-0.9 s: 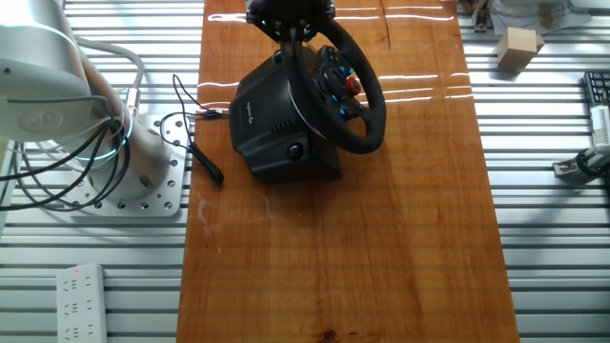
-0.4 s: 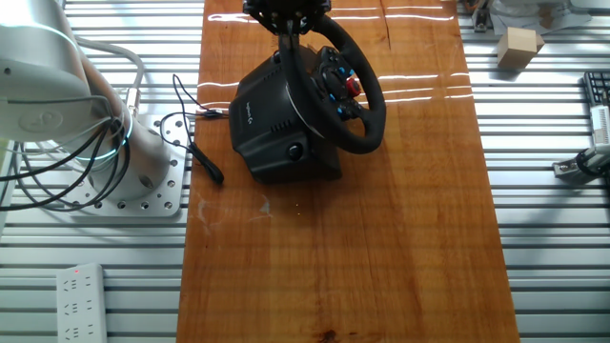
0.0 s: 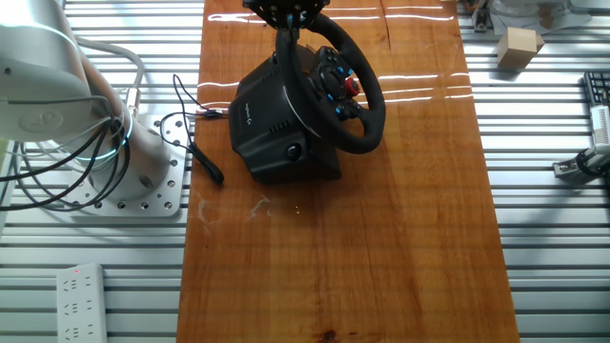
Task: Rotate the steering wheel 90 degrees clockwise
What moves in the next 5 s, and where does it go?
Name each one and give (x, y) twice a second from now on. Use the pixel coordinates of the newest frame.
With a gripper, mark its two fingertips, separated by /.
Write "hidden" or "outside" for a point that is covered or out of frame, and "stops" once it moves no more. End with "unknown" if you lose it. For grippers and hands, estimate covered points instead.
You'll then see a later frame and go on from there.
gripper: (292, 37)/(292, 37) (292, 37)/(292, 37) (293, 34)/(294, 34) (290, 33)/(295, 33) (289, 33)/(294, 32) (284, 30)/(289, 30) (298, 31)/(303, 31) (309, 40)/(320, 40) (321, 28)/(333, 29) stops

